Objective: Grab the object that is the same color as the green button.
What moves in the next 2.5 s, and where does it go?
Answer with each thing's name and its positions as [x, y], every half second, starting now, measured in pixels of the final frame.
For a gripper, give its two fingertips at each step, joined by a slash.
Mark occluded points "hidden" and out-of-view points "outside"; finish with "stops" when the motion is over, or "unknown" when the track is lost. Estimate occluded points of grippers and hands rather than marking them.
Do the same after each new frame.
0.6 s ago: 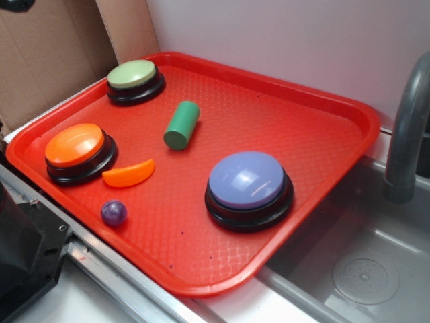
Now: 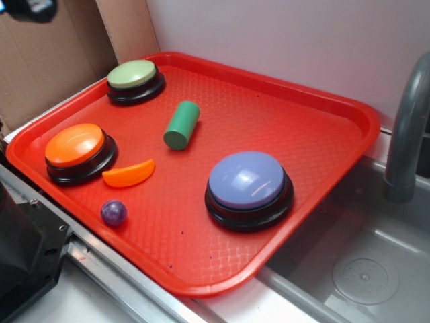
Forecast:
green cylinder: [182, 125] [182, 125] [184, 124] [186, 123] [178, 109] [170, 94]
robot gripper: [0, 19]/[37, 20] [74, 63]/[127, 59] [117, 97]/[165, 92] [159, 130]/[203, 124] [160, 119]/[199, 120] [152, 101]/[187, 110]

